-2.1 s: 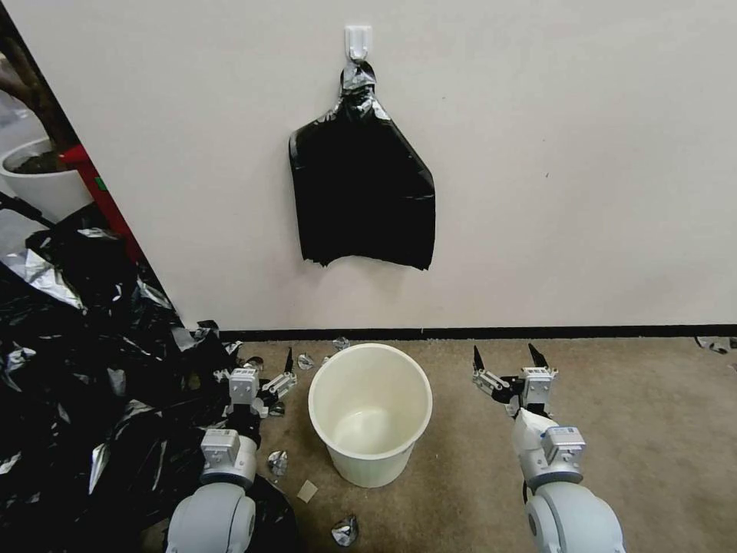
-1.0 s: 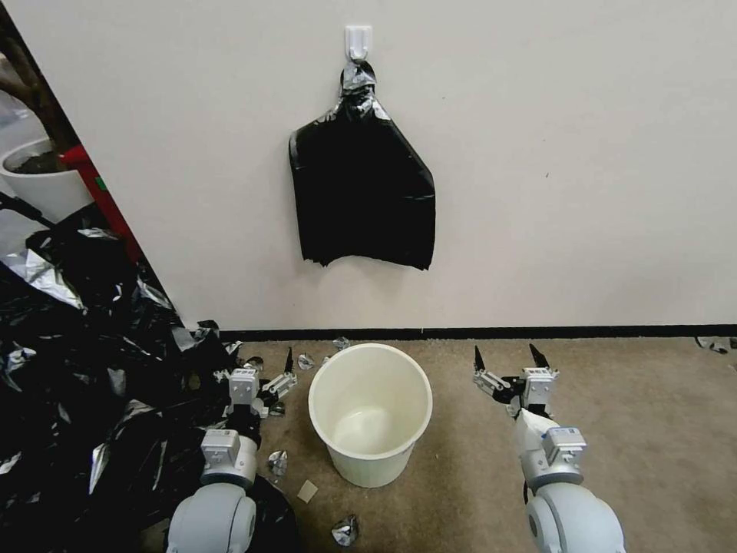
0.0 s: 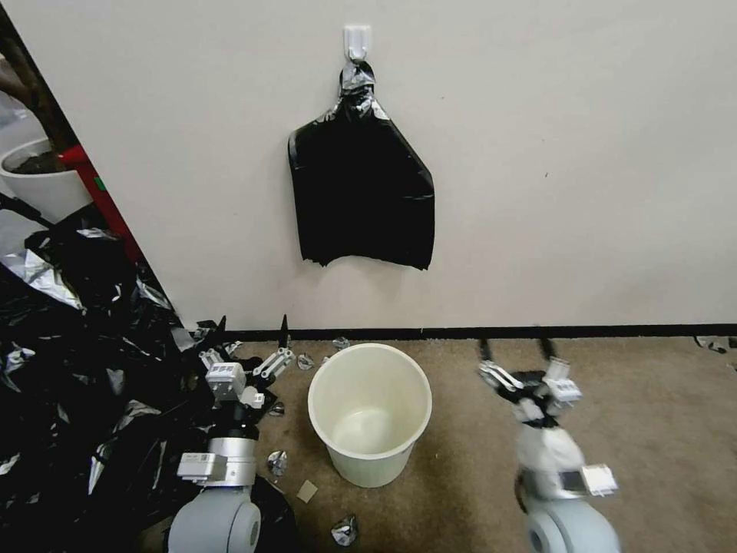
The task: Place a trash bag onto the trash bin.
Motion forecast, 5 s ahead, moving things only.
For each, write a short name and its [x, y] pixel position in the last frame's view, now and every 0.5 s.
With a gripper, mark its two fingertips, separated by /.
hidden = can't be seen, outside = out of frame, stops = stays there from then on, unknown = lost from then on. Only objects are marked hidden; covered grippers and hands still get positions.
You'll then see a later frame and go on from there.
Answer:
robot's left gripper: [223, 322]/[282, 319] [195, 350]/[252, 337] [182, 347]/[242, 331] [170, 347]/[232, 331] [172, 351]/[234, 336] [174, 352]/[237, 338] [181, 356]/[242, 342] [185, 348]/[244, 335] [208, 299]/[268, 299] [222, 221]/[284, 247] [224, 221]/[287, 248]
robot's right gripper: [517, 319]/[468, 320] [401, 207]/[377, 201] [371, 132]/[345, 115] [358, 120]/[331, 102] [353, 90]/[339, 79] [361, 89]/[361, 88] [387, 130]/[387, 130] [373, 255]/[373, 255] [359, 294]/[359, 294] [376, 263]/[373, 265] [424, 299]/[390, 309]

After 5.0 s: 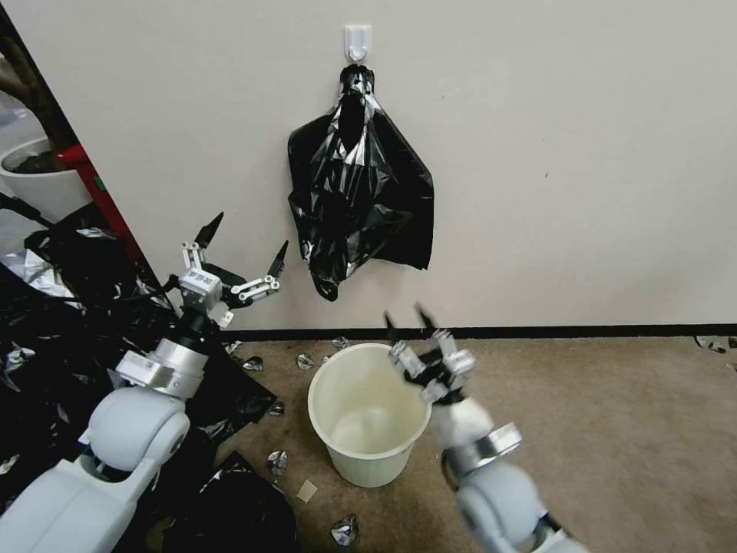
black trash bag: [354, 191] [355, 191] [362, 192] [369, 190] [374, 188] [378, 188] [370, 189] [367, 191] [371, 194] [372, 204] [362, 247]
robot's left gripper: [224, 221]/[287, 248] [189, 269]/[251, 280] [168, 263]/[232, 272] [177, 261]/[240, 270] [177, 255]/[242, 265] [194, 218]/[258, 234] [279, 165]/[325, 207] [324, 188]/[348, 230] [325, 212]/[334, 226] [318, 223]/[318, 223] [301, 246]/[301, 246]
robot's right gripper: [424, 299]/[390, 309] [399, 212]/[350, 252] [392, 210]/[350, 244] [402, 214]/[363, 249] [404, 219]/[382, 238] [408, 210]/[408, 210] [395, 207]/[395, 207] [389, 201]/[388, 201] [394, 197]/[393, 197] [405, 223]/[405, 223] [428, 279]/[428, 279]

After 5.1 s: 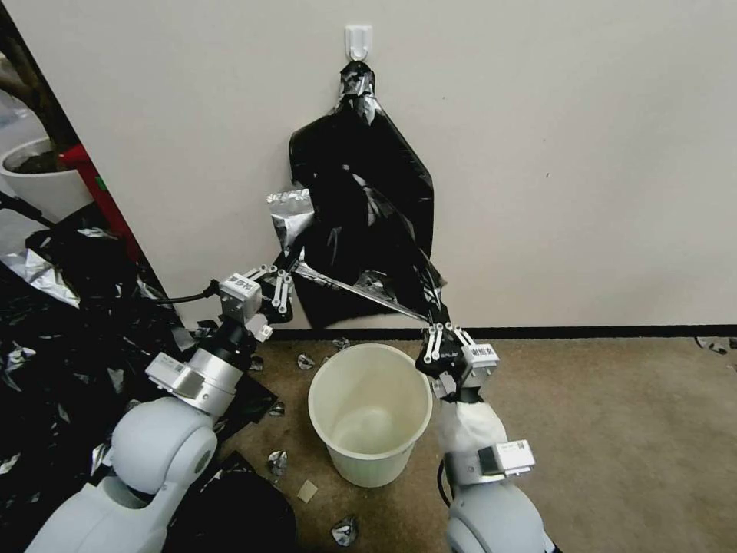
black trash bag: [360, 256] [366, 288] [372, 325] [376, 356] [375, 360] [373, 364] [376, 381] [376, 394] [373, 407] [370, 417] [368, 427]
robot's left gripper: [302, 242]/[303, 242] [318, 243]/[318, 244] [331, 313]/[331, 313] [332, 325]/[332, 325] [332, 298]/[332, 298] [336, 319]/[336, 319] [341, 375]/[341, 375] [320, 396]/[320, 396] [301, 432]/[301, 432] [300, 443]/[300, 443] [305, 442]/[305, 442]
robot's right gripper: [431, 290]/[431, 290] [442, 307]/[442, 307] [439, 363]/[438, 363] [432, 364]/[431, 364] [429, 342]/[429, 342] [438, 353]/[438, 353] [432, 387]/[432, 387] [437, 425]/[437, 425] [443, 440]/[443, 440] [439, 452]/[439, 452] [440, 447]/[435, 448]

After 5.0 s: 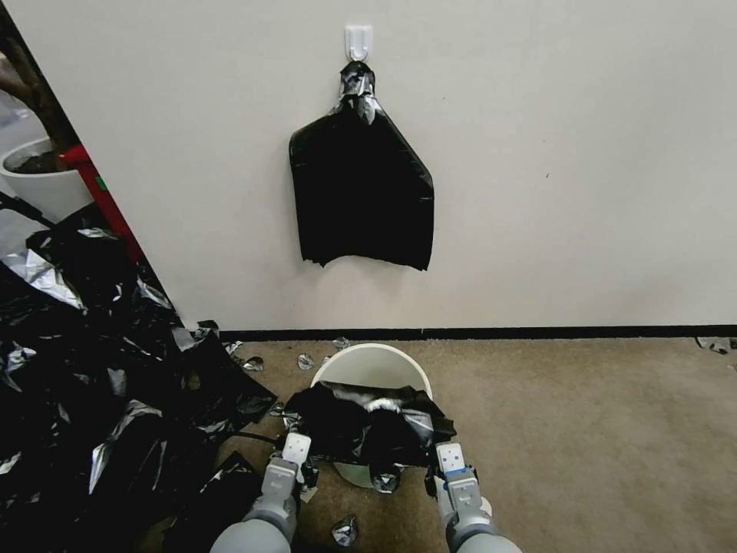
black trash bag: [368, 427] [367, 427] [366, 428] [365, 429] [365, 420] [364, 407] [364, 393] [369, 394] [374, 395] stops
white trash bin: [370, 414] [370, 414] [370, 414] [370, 414] [373, 409] [378, 401] [383, 393] [391, 396] [398, 400] stops
robot's left gripper: [305, 442]/[305, 442] [276, 434]/[304, 442] [254, 369]/[310, 381] [205, 343]/[271, 343] [194, 334]/[261, 331] [196, 333]/[263, 330] [206, 330]/[272, 326] [209, 331]/[274, 328] [207, 334]/[269, 329] [233, 350]/[282, 340] [294, 355]/[336, 349]
robot's right gripper: [440, 447]/[435, 448] [466, 467]/[428, 473] [461, 354]/[406, 361] [435, 347]/[399, 368] [415, 345]/[388, 363] [412, 356]/[402, 361] [440, 374]/[437, 372] [461, 401]/[452, 394] [432, 351]/[392, 350] [415, 361]/[390, 364] [414, 361]/[414, 361]

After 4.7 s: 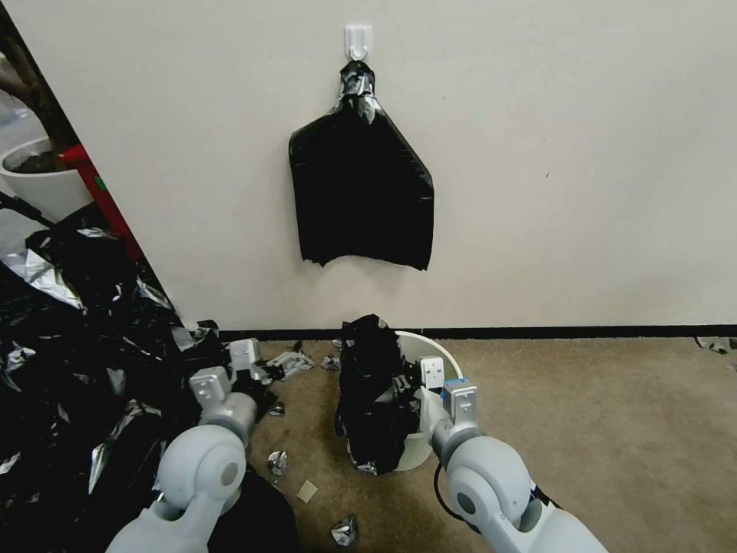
black trash bag: [377, 393] [377, 392] [378, 390] [380, 386] [383, 370] [384, 356] [371, 344] [360, 340] [360, 340] [367, 341] [374, 341]
white trash bin: [403, 400] [402, 400] [401, 400] [399, 400] [389, 397] [378, 372] [372, 337] [360, 334] [360, 333] [368, 333] [374, 335]
robot's left gripper: [255, 351]/[301, 342] [322, 359]/[364, 356] [343, 384]/[379, 385] [342, 388]/[355, 387] [339, 372]/[341, 371] [326, 332]/[327, 332] [318, 312]/[320, 312] [302, 312]/[303, 311] [307, 317]/[309, 317] [309, 319]/[311, 318] [316, 330]/[317, 329]
robot's right gripper: [406, 364]/[392, 366] [413, 362]/[413, 362] [417, 356]/[417, 356] [429, 343]/[429, 343] [441, 337]/[441, 337] [450, 388]/[450, 388] [426, 415]/[414, 416] [444, 411]/[400, 431] [405, 401]/[368, 432] [371, 413]/[359, 425] [405, 400]/[404, 400]

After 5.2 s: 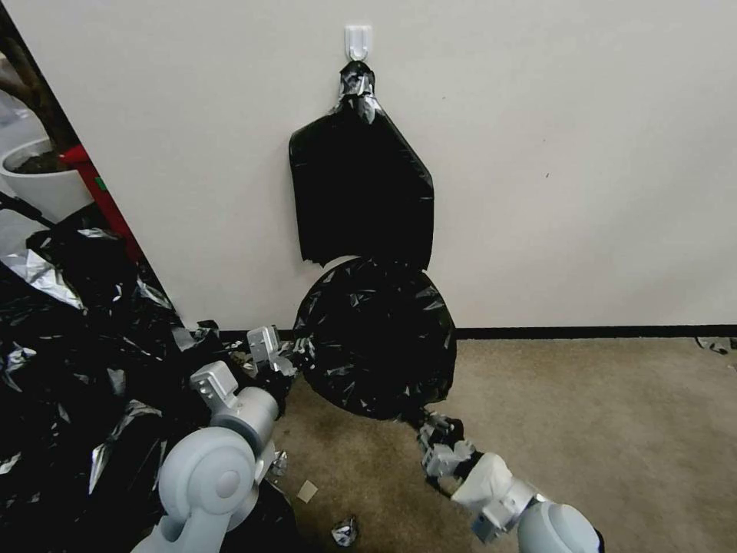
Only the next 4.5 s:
black trash bag: [377, 340] [364, 348] [374, 368] [395, 372] [395, 379] [398, 385] [401, 391] [398, 400] [374, 413] [370, 404]
white trash bin: [377, 336] [363, 336] [373, 357] [395, 365] [395, 373] [398, 380] [401, 387] [397, 396] [372, 410] [367, 408]
robot's left gripper: [315, 327]/[317, 326] [305, 321]/[307, 321] [314, 337]/[316, 337] [335, 347]/[337, 346] [336, 340]/[337, 340] [357, 348]/[359, 348] [359, 347]/[360, 347] [331, 371]/[332, 371] [316, 400]/[321, 398] [273, 387]/[306, 378]
robot's right gripper: [401, 404]/[398, 411] [422, 433]/[414, 477] [387, 335]/[370, 347] [380, 327]/[380, 327] [402, 350]/[402, 350] [395, 358]/[395, 358] [420, 355]/[419, 355] [387, 352]/[369, 363] [428, 321]/[377, 345] [484, 324]/[425, 332]

